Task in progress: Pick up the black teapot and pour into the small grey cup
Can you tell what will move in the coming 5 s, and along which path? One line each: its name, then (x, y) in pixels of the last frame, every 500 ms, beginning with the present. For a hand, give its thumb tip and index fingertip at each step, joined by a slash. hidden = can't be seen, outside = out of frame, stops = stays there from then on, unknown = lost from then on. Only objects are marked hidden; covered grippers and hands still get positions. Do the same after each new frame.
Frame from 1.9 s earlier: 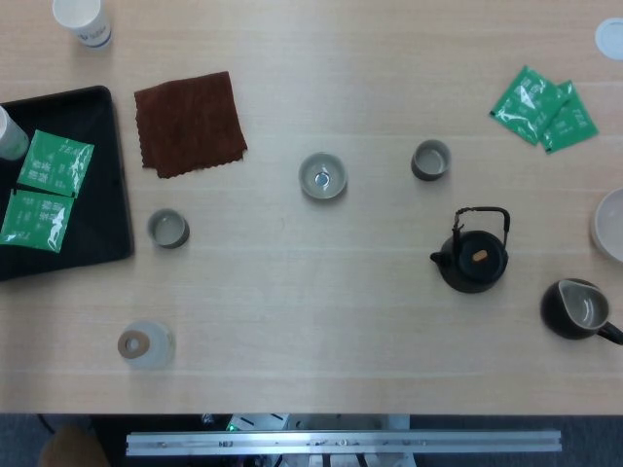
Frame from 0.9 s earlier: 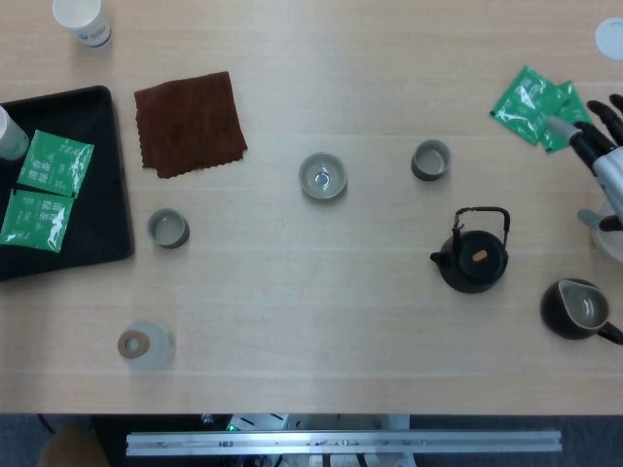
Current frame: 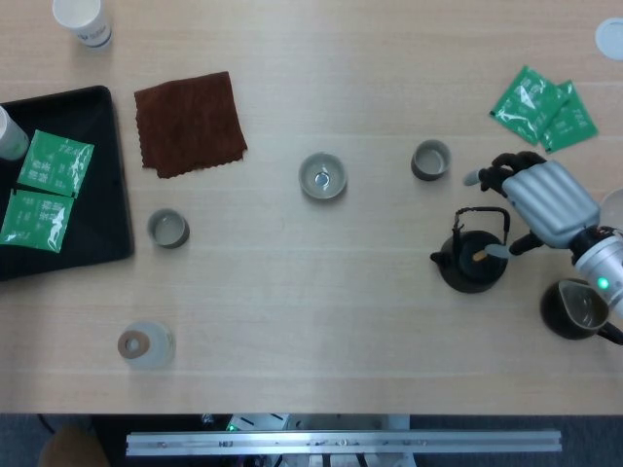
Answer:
black teapot: (472, 257) (472, 257) (473, 260) (476, 264) (478, 267) (478, 269) (478, 269) (478, 269) (476, 269) (470, 262) (475, 250)
five-fingered robot hand: (486, 249)/(464, 183) (473, 256)/(456, 197) (472, 261)/(458, 210) (480, 270)/(467, 220) (484, 280)/(474, 231) (483, 290)/(477, 244) (485, 287)/(482, 256) (486, 286)/(486, 264) (479, 288)/(483, 269) (470, 286)/(481, 268) (465, 270)/(490, 252)

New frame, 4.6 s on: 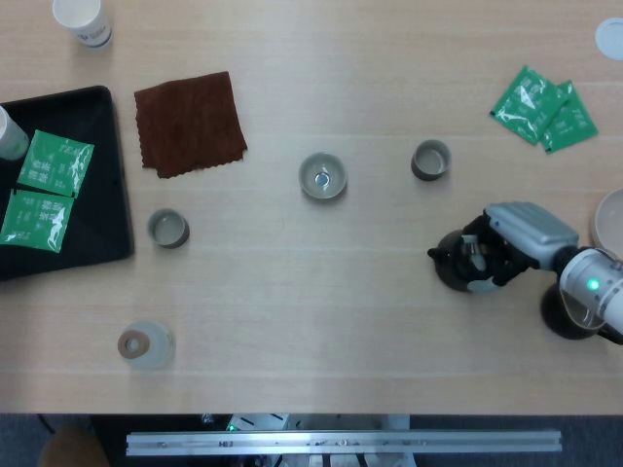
black teapot: (468, 260) (476, 248) (484, 232) (489, 214) (490, 206) (500, 191) (511, 169) (509, 151) (497, 140) (482, 133) (475, 130)
five-fingered robot hand: (468, 286)/(481, 268) (464, 266)/(492, 248) (464, 243)/(506, 227) (470, 213)/(519, 205) (479, 177)/(517, 195) (498, 151)/(524, 177) (499, 128)/(526, 158) (493, 111)/(521, 140) (475, 104)/(506, 131) (450, 105)/(484, 127) (438, 106)/(473, 126)

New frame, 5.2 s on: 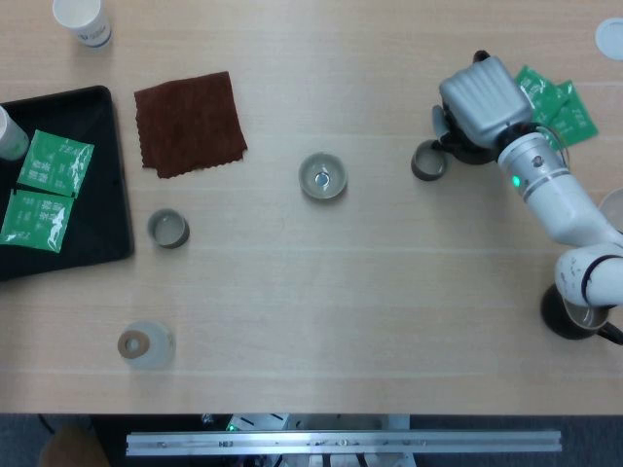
black teapot: (473, 129) (477, 129) (477, 123) (475, 120) (474, 120) (472, 128) (467, 136) (450, 193) (434, 219) (424, 222) (422, 221)
five-fingered robot hand: (436, 107)/(471, 125) (440, 110)/(473, 126) (440, 108)/(473, 122) (438, 109)/(470, 122) (438, 110)/(469, 122) (436, 112)/(469, 126) (440, 105)/(472, 129) (425, 166)/(456, 184) (412, 201)/(441, 212) (404, 213)/(421, 212) (401, 215)/(399, 194)

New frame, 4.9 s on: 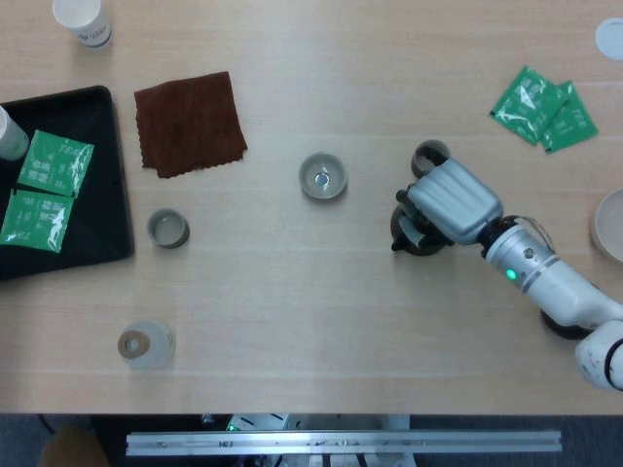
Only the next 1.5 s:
five-fingered robot hand: (401, 217)/(402, 200) (403, 205)/(386, 166) (543, 145)/(523, 96) outside

